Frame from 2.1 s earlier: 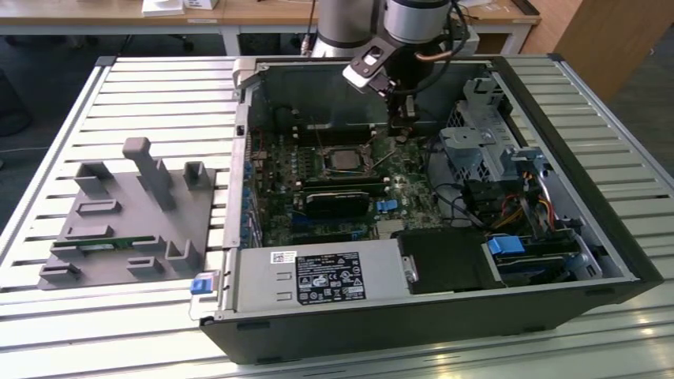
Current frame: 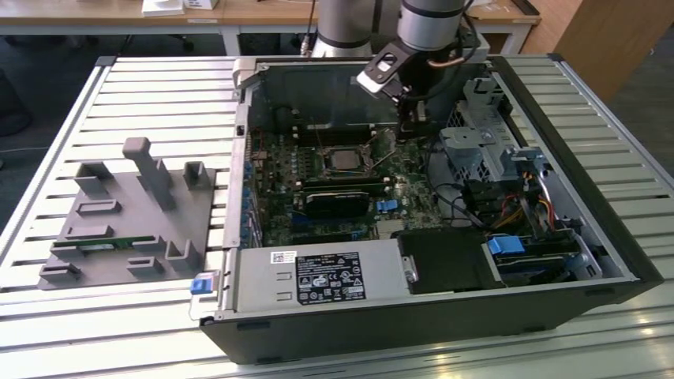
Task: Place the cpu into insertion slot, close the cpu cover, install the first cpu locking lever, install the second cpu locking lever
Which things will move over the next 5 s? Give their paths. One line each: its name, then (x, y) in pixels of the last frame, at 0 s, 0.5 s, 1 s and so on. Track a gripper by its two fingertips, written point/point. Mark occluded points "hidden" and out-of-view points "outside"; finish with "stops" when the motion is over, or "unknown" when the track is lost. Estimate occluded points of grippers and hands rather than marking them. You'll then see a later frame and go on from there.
metal cpu socket cover: (381, 149) (381, 149) (381, 149) (380, 149) (380, 148) (379, 148) (378, 148) (375, 147) (371, 146) (364, 147) (353, 150)
gripper: (402, 143)/(402, 143) (400, 143)/(400, 143) (399, 143)/(399, 143) (398, 143)/(398, 143) (398, 143)/(397, 143) (396, 143)/(396, 143) (394, 144)/(394, 143) (390, 144)/(389, 144) (385, 144)/(385, 144) (380, 144)/(380, 144) (375, 145)/(375, 144)

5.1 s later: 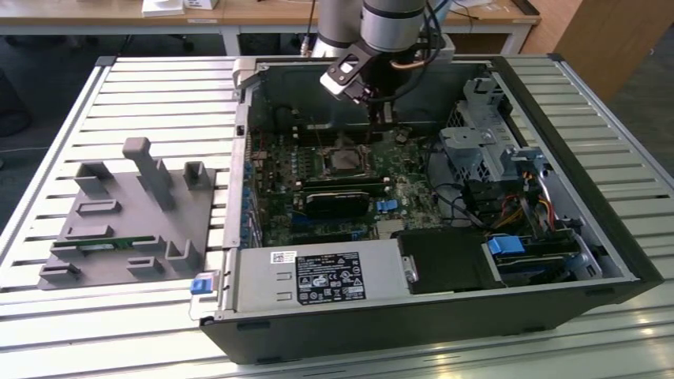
gripper: (375, 145)/(374, 145) (371, 146)/(371, 146) (368, 148)/(368, 148) (357, 149)/(357, 149) (350, 153)/(350, 152) (349, 155)/(349, 155) (349, 158)/(349, 158) (346, 158)/(346, 158) (343, 159)/(343, 159) stops

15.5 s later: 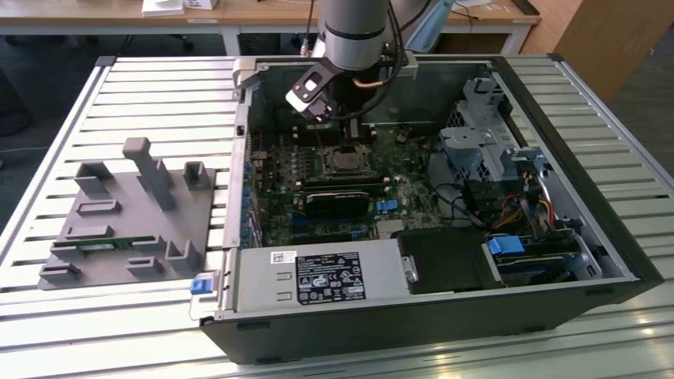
gripper: (347, 156)/(347, 156) (347, 156)/(347, 156) (347, 154)/(347, 154) (347, 153)/(347, 153) (348, 151)/(347, 151) (348, 146)/(348, 146) (349, 139)/(349, 139) (349, 132)/(349, 132) stops

